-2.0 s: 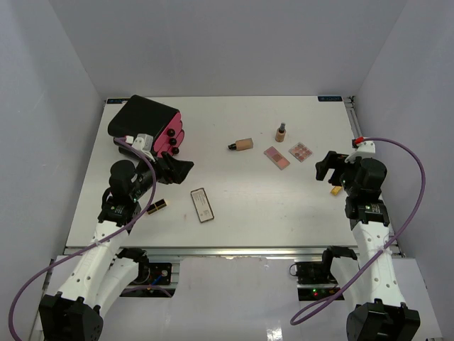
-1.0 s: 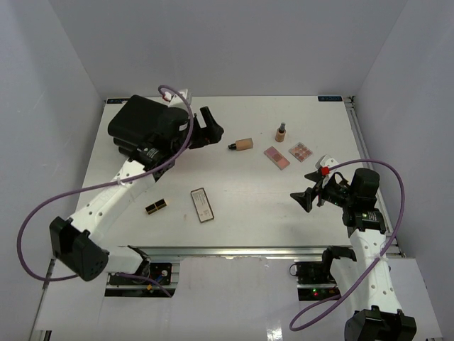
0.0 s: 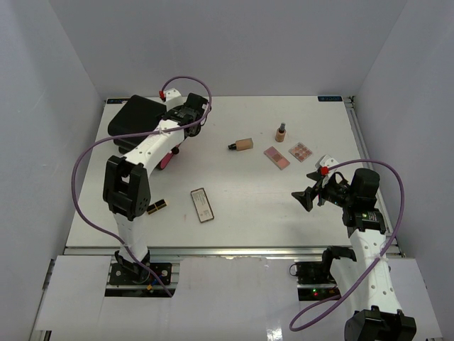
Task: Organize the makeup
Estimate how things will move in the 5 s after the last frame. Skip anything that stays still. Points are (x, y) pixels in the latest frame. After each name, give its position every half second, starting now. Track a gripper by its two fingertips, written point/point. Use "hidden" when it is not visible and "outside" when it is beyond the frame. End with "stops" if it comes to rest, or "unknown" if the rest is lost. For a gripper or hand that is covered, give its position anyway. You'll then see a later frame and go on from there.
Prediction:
robot's left gripper: (165, 136)/(182, 128) (168, 133)/(176, 129) (167, 136)/(174, 132) (165, 144)/(173, 140) (180, 153)/(188, 149) (182, 155)/(194, 150) (184, 152)/(202, 143) (202, 180)/(222, 178) (194, 206)/(216, 203) (193, 208)/(215, 204) (198, 201)/(213, 198)

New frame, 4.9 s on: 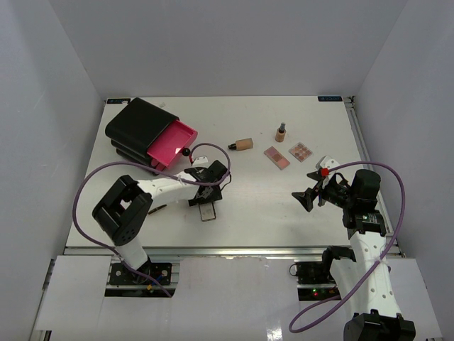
long palette with white label: (206, 204) (206, 207) (191, 165) hidden (175, 144) (175, 144) (177, 147) stops
robot's left gripper: (196, 202)/(213, 198) (199, 203)/(213, 202) (203, 146)/(218, 150) (175, 121)/(189, 130) (171, 125)/(183, 134) (172, 128)/(185, 137) (171, 124)/(192, 137) (173, 154)/(194, 164) (165, 164)/(186, 172) stops
robot's right gripper: (292, 192)/(306, 175) (292, 192)/(307, 175) (292, 192)/(307, 175) (291, 193)/(305, 175) (291, 193)/(305, 176) (291, 193)/(305, 176) (291, 193)/(305, 176) (277, 181)/(291, 167) (269, 163)/(285, 152) (268, 165)/(282, 154) (272, 163)/(279, 156)

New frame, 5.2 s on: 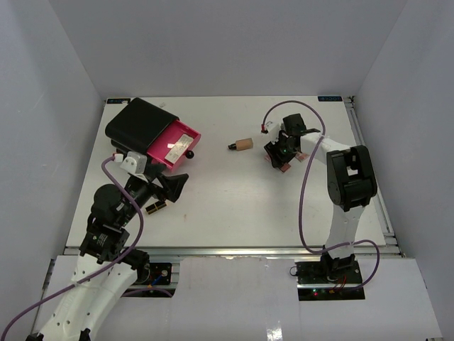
rectangular pink blush palette: (278, 161) (266, 169) hidden hidden hidden hidden hidden hidden hidden (172, 143) (173, 144)
robot's left gripper: (167, 164)/(188, 174) (188, 173)/(203, 186) (166, 171)/(185, 184) (144, 173)/(166, 182) (136, 173)/(159, 180) (136, 173)/(159, 180) (136, 173)/(159, 180) (136, 173)/(159, 180) (139, 173)/(162, 180) (144, 172)/(167, 180) (145, 172)/(167, 180)
robot's right gripper: (273, 166)/(281, 159) (271, 174)/(274, 162) (229, 148)/(226, 134) (186, 137)/(180, 125) (180, 140)/(174, 129) (174, 144)/(167, 134) (175, 149)/(164, 134) (176, 142)/(165, 124) (257, 135)/(266, 115) (295, 146)/(313, 144) (293, 147)/(310, 141)

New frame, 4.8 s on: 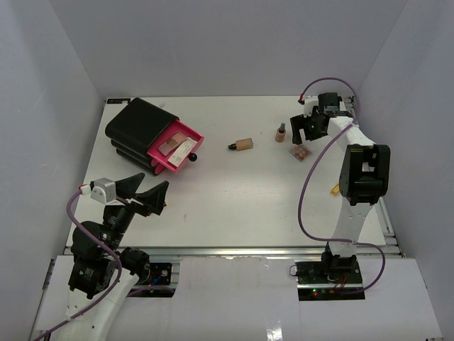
square eyeshadow palette: (300, 151) (300, 151) (300, 152) (291, 156) (252, 160) (192, 153) (185, 149) stops
robot's left gripper: (145, 172)/(167, 180) (145, 172)/(167, 180) (145, 172)/(167, 180) (144, 172)/(167, 180) (144, 172)/(167, 180) (142, 172)/(164, 180) (141, 172)/(163, 179) (141, 172)/(164, 179) (141, 172)/(164, 179) (160, 168)/(175, 175) (209, 179)/(212, 180)
robot's right gripper: (293, 142)/(311, 136) (292, 153)/(308, 147) (291, 156)/(308, 149) (292, 157)/(305, 151) (255, 171)/(263, 158) (189, 160)/(193, 144) (176, 153)/(184, 140) (178, 154)/(187, 140) (178, 155)/(190, 138) (193, 151)/(199, 133) (270, 158)/(274, 151)

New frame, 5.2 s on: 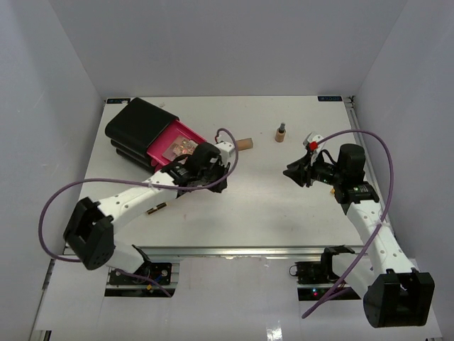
pink drawer with black knob: (177, 146) (177, 146) (177, 145) (175, 142) (166, 137) (163, 136) hidden hidden (160, 135) stops
long palette with white label: (185, 154) (185, 154) (186, 153) (182, 148) (168, 139) hidden hidden hidden hidden hidden hidden
rectangular pink blush palette: (177, 148) (177, 148) (177, 147) (173, 143) (164, 136) hidden hidden hidden hidden hidden hidden
square eyeshadow palette: (184, 148) (184, 148) (185, 146) (181, 141) (166, 135) hidden hidden hidden hidden hidden hidden
robot's left gripper: (223, 184)/(225, 185) (200, 181)/(201, 182) (195, 160)/(203, 170) (192, 152)/(200, 164) (175, 143)/(186, 154) (170, 135)/(186, 145) (174, 136)/(192, 143) (184, 157)/(189, 157) (166, 158)/(179, 152) (161, 150)/(173, 144) (163, 149)/(170, 145)
robot's right gripper: (282, 171)/(286, 165) (287, 165)/(292, 159) (291, 163)/(296, 158) (292, 163)/(297, 158) stops

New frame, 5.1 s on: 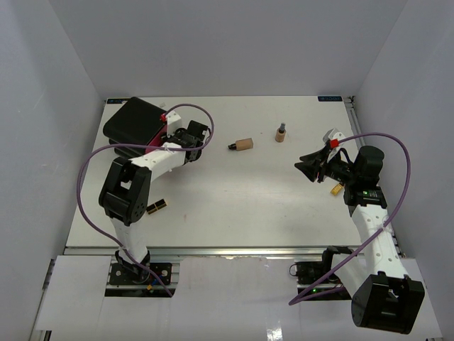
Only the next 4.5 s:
robot's left gripper: (164, 149)/(171, 146) (179, 158)/(186, 155) (182, 162)/(191, 158) (189, 162)/(210, 157) (240, 149)/(254, 163) (239, 137)/(248, 151) (240, 137)/(248, 149) (238, 133)/(247, 148) (241, 140)/(245, 150) (236, 146)/(240, 152)
robot's right gripper: (295, 163)/(300, 157) (295, 163)/(300, 157) (295, 164)/(301, 156) (294, 165)/(302, 155) (290, 174)/(301, 155) (289, 179)/(298, 158) stops

